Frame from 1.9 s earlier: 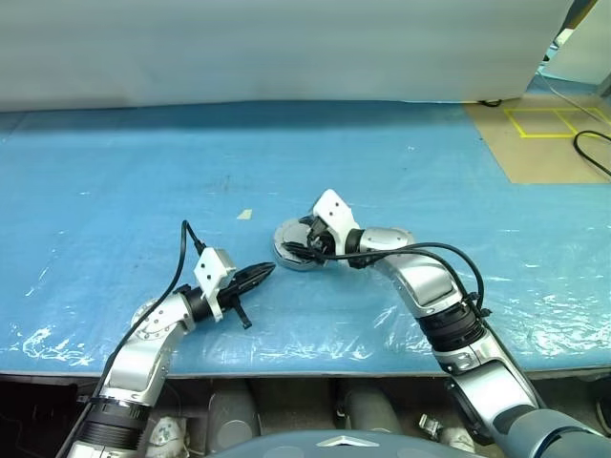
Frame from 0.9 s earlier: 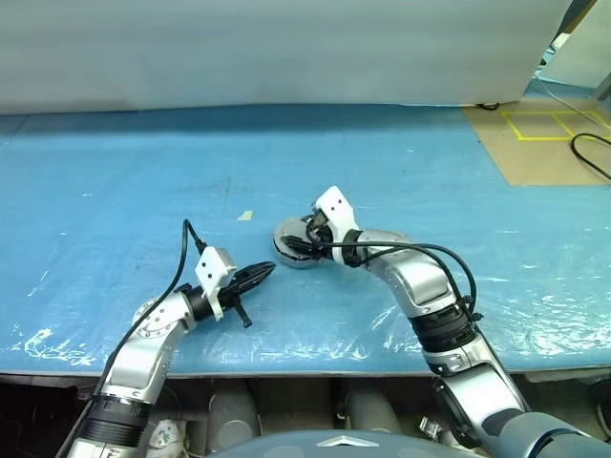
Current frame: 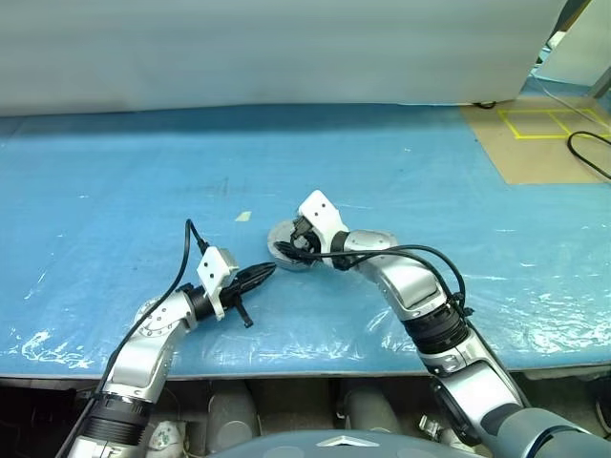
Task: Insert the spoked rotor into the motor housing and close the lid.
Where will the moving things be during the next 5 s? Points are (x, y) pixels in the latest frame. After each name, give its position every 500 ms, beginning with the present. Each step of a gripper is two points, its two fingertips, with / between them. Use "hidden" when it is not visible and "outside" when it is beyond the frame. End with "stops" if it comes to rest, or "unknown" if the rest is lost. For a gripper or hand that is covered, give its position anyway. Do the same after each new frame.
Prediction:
round gray lid: (292, 241) (295, 242) (296, 242) (297, 242) (299, 240) (298, 240) (298, 240) (299, 240) (305, 233) stops
gray motor housing: (293, 247) (295, 248) (296, 248) (297, 248) (299, 246) (298, 246) (298, 246) (299, 247) (305, 238) (310, 234) (307, 238)
left gripper: (274, 262)/(277, 265) (273, 261)/(276, 263) (264, 258)/(267, 261) (262, 261)/(265, 264) (267, 257)/(270, 259) (273, 247)/(276, 249) (279, 239)/(282, 241) (280, 239)/(283, 241) (284, 251)/(287, 255) (286, 256)/(289, 260) (283, 249)/(286, 252)
right gripper: (273, 243)/(292, 222) (276, 246)/(294, 223) (278, 247)/(295, 223) (280, 248)/(296, 222) (280, 246)/(297, 221) (280, 246)/(296, 221) (279, 245)/(296, 221) (278, 245)/(299, 217) (284, 229)/(309, 207) (289, 223)/(314, 203) (289, 234)/(307, 213)

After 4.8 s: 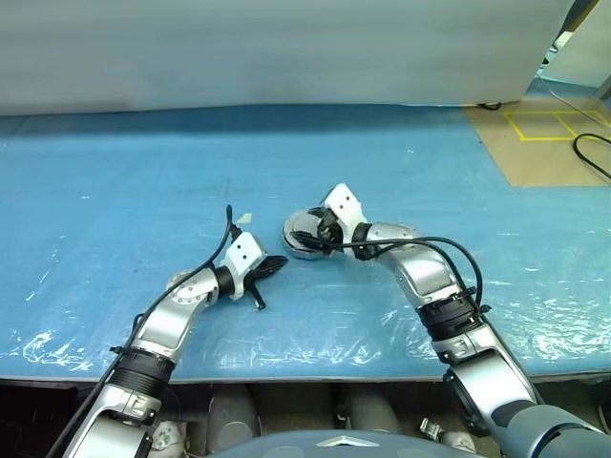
left gripper: (285, 256)/(288, 259) (279, 240)/(282, 242) (276, 231)/(279, 233) (277, 231)/(280, 234) (284, 226)/(286, 228) (286, 233)/(289, 236) (289, 234)/(292, 237) stops
right gripper: (289, 233)/(307, 212) (289, 236)/(306, 214) (288, 240)/(304, 217) (287, 244)/(303, 219) (287, 244)/(304, 219) (289, 244)/(304, 219) (285, 248)/(305, 218) (285, 241)/(306, 212) (294, 236)/(316, 213) (305, 232)/(328, 215) (316, 228)/(340, 218)

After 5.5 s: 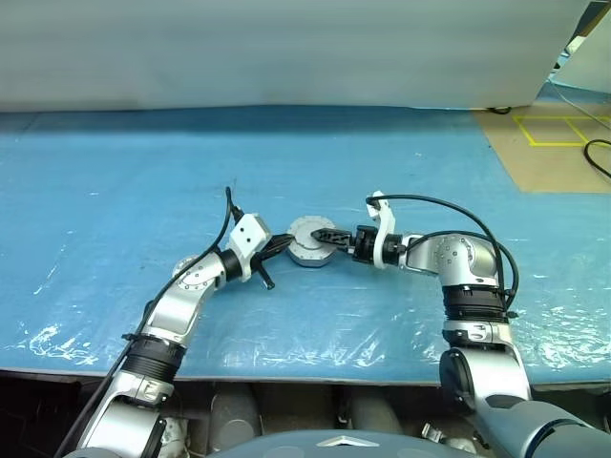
round gray lid: (311, 238) (309, 241) (307, 239) (304, 236) (301, 233) (304, 228) (305, 225) (303, 224) (303, 222) (301, 224) (300, 232)
gray motor housing: (311, 244) (309, 248) (307, 245) (304, 243) (301, 239) stops
left gripper: (292, 235)/(295, 238) (290, 233)/(293, 236) (286, 232)/(289, 235) (284, 226)/(287, 229) (260, 211)/(263, 213) (248, 200)/(266, 206) (259, 208)/(285, 228) (258, 222)/(284, 249) (252, 230)/(279, 258) stops
right gripper: (310, 234)/(334, 240) (310, 233)/(330, 254) (314, 230)/(328, 245) (315, 227)/(325, 240) (316, 207)/(322, 218) (320, 191)/(322, 201) (310, 186)/(314, 194) (289, 208)/(306, 193) (284, 224)/(305, 199) (286, 228)/(304, 204) (285, 238)/(303, 211)

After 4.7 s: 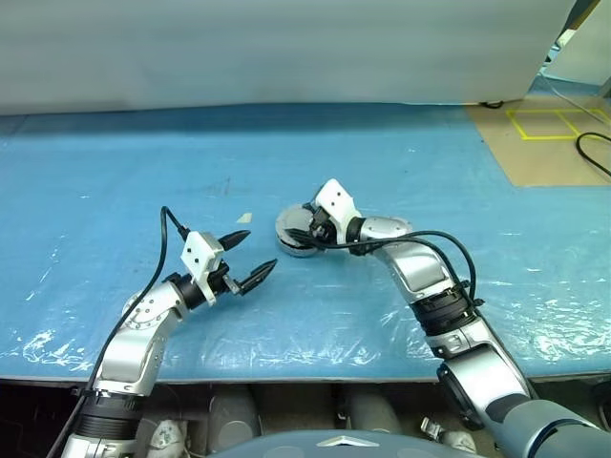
left gripper: (251, 231)/(278, 260) (252, 231)/(279, 259) (254, 232)/(281, 260) (256, 234)/(283, 261) (264, 222)/(286, 244) (277, 214)/(290, 225) (285, 225)/(289, 227) (285, 227)/(289, 229) (287, 228)/(290, 230) (286, 224)/(289, 226) (282, 219)/(285, 221)
right gripper: (284, 230)/(303, 205) (285, 243)/(303, 216) (286, 239)/(303, 213) (287, 236)/(304, 211) (288, 237)/(305, 212) (288, 238)/(305, 212) (288, 238)/(305, 213) (288, 238)/(305, 214) (287, 240)/(309, 212) (282, 235)/(305, 209) (278, 228)/(302, 205)

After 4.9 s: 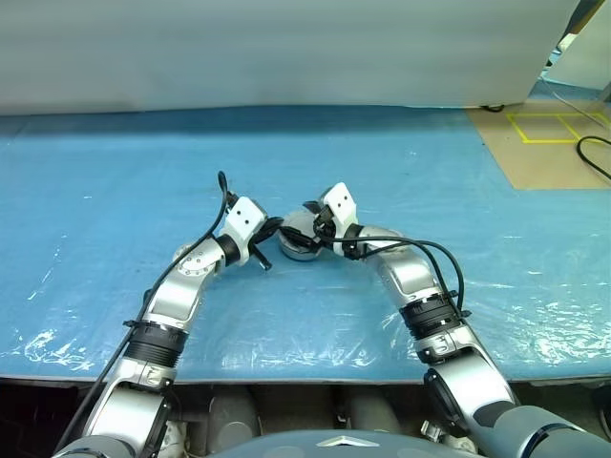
left gripper: (282, 218)/(284, 219) (283, 222)/(285, 225) (284, 219)/(287, 221) (285, 217)/(288, 220) (283, 224)/(286, 227) (284, 231)/(287, 234) (287, 234)/(290, 237) (266, 238)/(269, 240) (249, 232)/(252, 234) (254, 231)/(257, 233) (263, 226)/(266, 228)
right gripper: (278, 227)/(303, 204) (279, 233)/(302, 209) (280, 229)/(302, 210) (285, 219)/(307, 203) (307, 179)/(330, 171) (319, 160)/(343, 156) (313, 181)/(339, 171) (290, 203)/(312, 177) (290, 235)/(308, 203) (287, 233)/(303, 208) (290, 235)/(305, 209)

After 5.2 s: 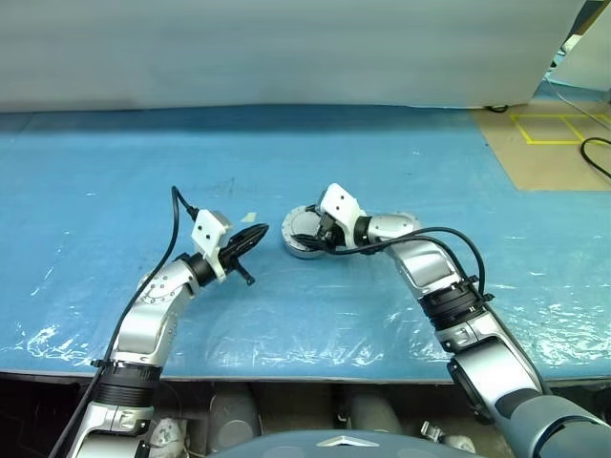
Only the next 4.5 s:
left gripper: (266, 224)/(269, 226) (271, 224)/(274, 226) (276, 223)/(279, 225) (279, 223)/(282, 225) (280, 223)/(283, 226) (285, 227)/(288, 230) stops
right gripper: (291, 236)/(305, 209) (290, 236)/(306, 211) (289, 234)/(308, 211) (289, 235)/(308, 213) (289, 237)/(308, 214) (288, 237)/(308, 213) (288, 238)/(309, 212) (287, 231)/(310, 203) (303, 226)/(322, 218) (311, 224)/(330, 238)

